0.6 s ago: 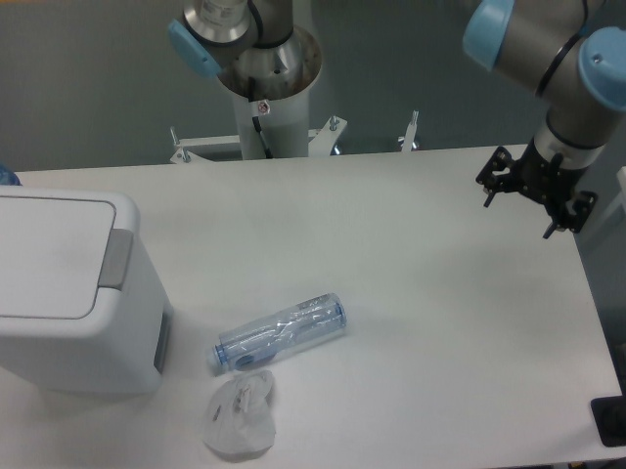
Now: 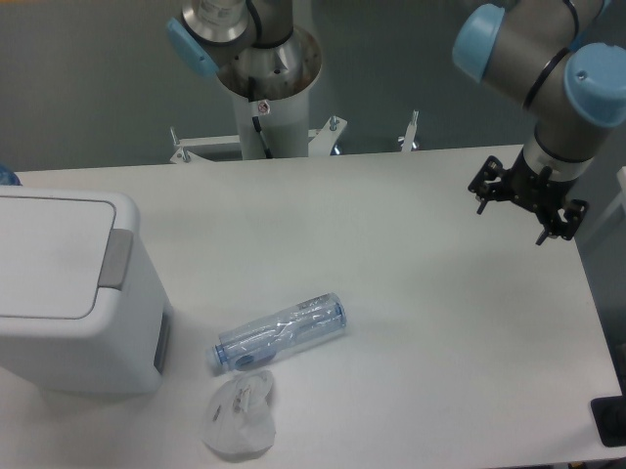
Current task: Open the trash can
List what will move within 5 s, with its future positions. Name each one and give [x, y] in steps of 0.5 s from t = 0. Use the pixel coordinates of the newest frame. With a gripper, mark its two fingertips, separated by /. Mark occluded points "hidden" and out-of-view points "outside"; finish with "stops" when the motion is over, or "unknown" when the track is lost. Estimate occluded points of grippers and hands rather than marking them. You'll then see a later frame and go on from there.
gripper: [543, 242]/[486, 215] [518, 263]/[454, 248] [426, 310]/[357, 298] [330, 330]/[256, 311] [246, 298]/[170, 279] [200, 277]/[126, 254] [199, 286]/[126, 264] [194, 291]/[123, 268] [192, 290]/[120, 268] [261, 289]/[188, 276] [415, 292]/[348, 289]

